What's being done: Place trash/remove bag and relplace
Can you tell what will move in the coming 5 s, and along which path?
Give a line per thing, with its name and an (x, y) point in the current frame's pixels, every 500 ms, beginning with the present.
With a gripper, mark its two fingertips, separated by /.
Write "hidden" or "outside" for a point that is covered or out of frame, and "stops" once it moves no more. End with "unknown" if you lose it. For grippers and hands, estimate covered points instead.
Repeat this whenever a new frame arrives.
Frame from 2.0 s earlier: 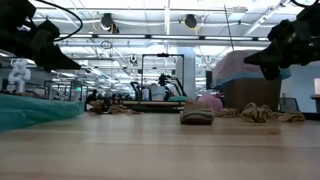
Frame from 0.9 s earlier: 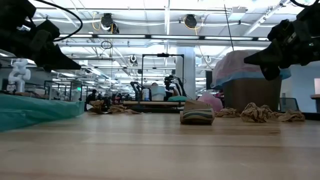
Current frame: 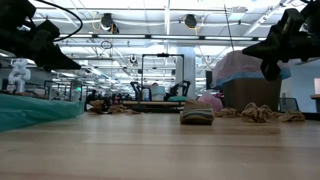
striped cardboard cup sleeve: (197, 112) (197, 112) (197, 112) (197, 112) (197, 113) (197, 107) (194, 74) (191, 41) (220, 40) (239, 46) (243, 51)
robot's right gripper: (242, 52)/(242, 52) (242, 31)/(242, 31) (234, 26)/(234, 26) (219, 61)/(219, 67) (205, 87)/(207, 96) (200, 108)/(201, 110) (161, 57)/(162, 57) (191, 31)/(191, 31) (231, 34)/(231, 34) (243, 43)/(243, 43) (243, 46)/(246, 45)

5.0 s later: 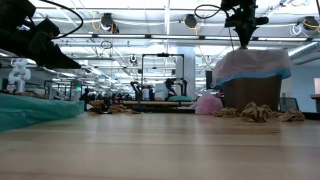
crumpled brown paper: (226, 112) (226, 112) (226, 112) (226, 112) (226, 112) (226, 111) (207, 87) (196, 42) (222, 37) hidden hidden
robot's left gripper: (80, 68)/(80, 68) (80, 68)/(80, 68) (83, 60)/(83, 60) (86, 20)/(86, 20) (83, 9)/(83, 9) (80, 3)/(80, 3) (78, 1)/(78, 1) outside stops
robot's right gripper: (243, 46)/(246, 45) (228, 39)/(235, 43) (212, 34)/(214, 38) (203, 66)/(204, 68) (224, 95)/(224, 95) (226, 115)/(228, 114) (196, 93)/(196, 93) (196, 33)/(196, 33) (224, 47)/(225, 47) (231, 63)/(237, 62) (201, 34)/(206, 36)

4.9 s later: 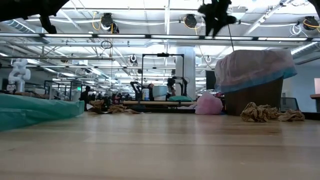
balled pink plastic bag: (208, 104) (208, 104) (208, 104) (209, 105) (194, 100) (170, 101) (163, 101) (162, 102) (163, 103) (163, 85) (177, 44)
robot's right gripper: (206, 36)/(211, 38) (196, 64)/(199, 63) (202, 91)/(204, 88) (203, 100)/(207, 99) (189, 91)/(189, 91) (178, 74)/(180, 77) (164, 65)/(167, 69) (160, 90)/(164, 91) (167, 116)/(172, 114) (160, 94)/(160, 94) (182, 32)/(182, 32)

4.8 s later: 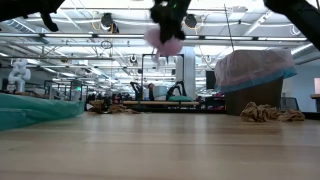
balled pink plastic bag: (164, 42) (197, 46) (229, 50) hidden hidden hidden hidden hidden hidden hidden hidden
trash bin with pink liner: (254, 81) (254, 81) (254, 81) (241, 81) (219, 80) (210, 80) stops
robot's right gripper: (162, 48)/(162, 48) (212, 33)/(212, 33) (229, 55)/(229, 55) (234, 75)/(234, 75) (199, 64)/(199, 64) (191, 52)/(198, 58) (191, 12)/(194, 19) (192, 2)/(192, 2) (224, 47)/(225, 47) (249, 76)/(251, 76) (246, 108)/(261, 111)

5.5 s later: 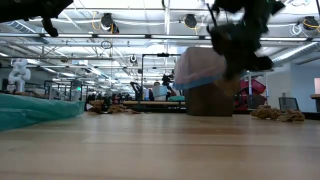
crumpled brown paper: (228, 84) (218, 53) (212, 34) hidden hidden hidden hidden hidden hidden hidden hidden
crumpled brown paper: (266, 112) (266, 112) (266, 112) (266, 112) (266, 112) (267, 111) (257, 95) (217, 34) (213, 23) hidden hidden
crumpled brown paper: (291, 116) (291, 116) (291, 116) (291, 116) (291, 116) (291, 116) (294, 116) (299, 117) stops
robot's right gripper: (226, 82)/(227, 82) (201, 21)/(202, 21) (207, 32)/(216, 35) (232, 26)/(243, 32) (256, 73)/(267, 72) (256, 104)/(271, 100) (257, 120)/(267, 120) (209, 37)/(210, 37) (205, 24)/(206, 24) (204, 41)/(216, 45) (235, 21)/(243, 32)

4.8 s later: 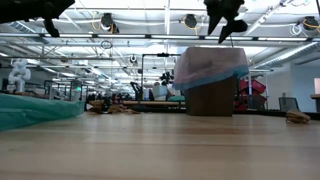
crumpled brown paper: (298, 117) (298, 117) (298, 117) (298, 117) (298, 117) (298, 117) (298, 117) (291, 112) (253, 81) (209, 25) hidden
small brown paper wad: (294, 114) (294, 114) (294, 114) (293, 111) (290, 102) (287, 93) (270, 104) (242, 114) (231, 115) stops
robot's right gripper: (209, 34)/(219, 42) (257, 24)/(266, 33) (279, 86)/(293, 83) (286, 112)/(303, 107) (292, 121)/(300, 119) (266, 91)/(266, 91) (287, 97)/(301, 97) (297, 127)/(313, 127) (255, 92)/(255, 92) (202, 29)/(202, 29) (200, 34)/(204, 38)

